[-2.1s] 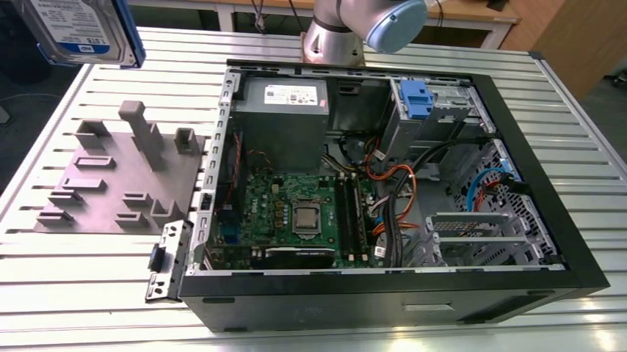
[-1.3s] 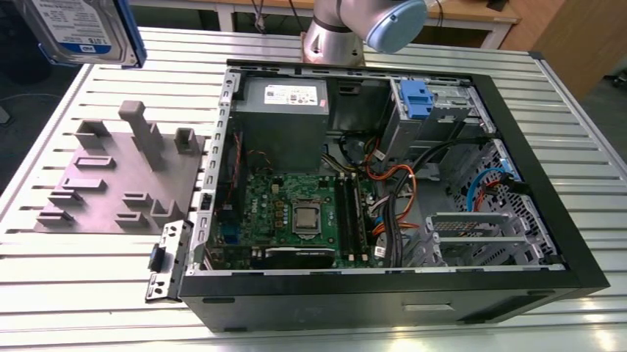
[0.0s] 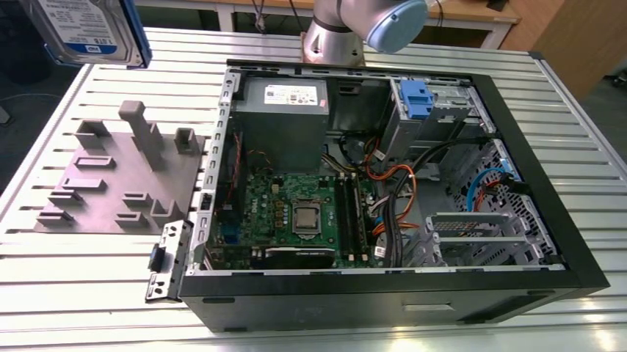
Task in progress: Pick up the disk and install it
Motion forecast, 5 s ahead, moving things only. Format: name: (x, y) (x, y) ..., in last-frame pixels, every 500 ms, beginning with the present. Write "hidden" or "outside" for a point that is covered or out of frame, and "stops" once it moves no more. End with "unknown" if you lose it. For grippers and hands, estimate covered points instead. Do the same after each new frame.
hard disk in blue caddy: (81, 18) (84, 18) (83, 21) (81, 23) (90, 24) (96, 24) (100, 24) (103, 24) (106, 24) (109, 24) (112, 24)

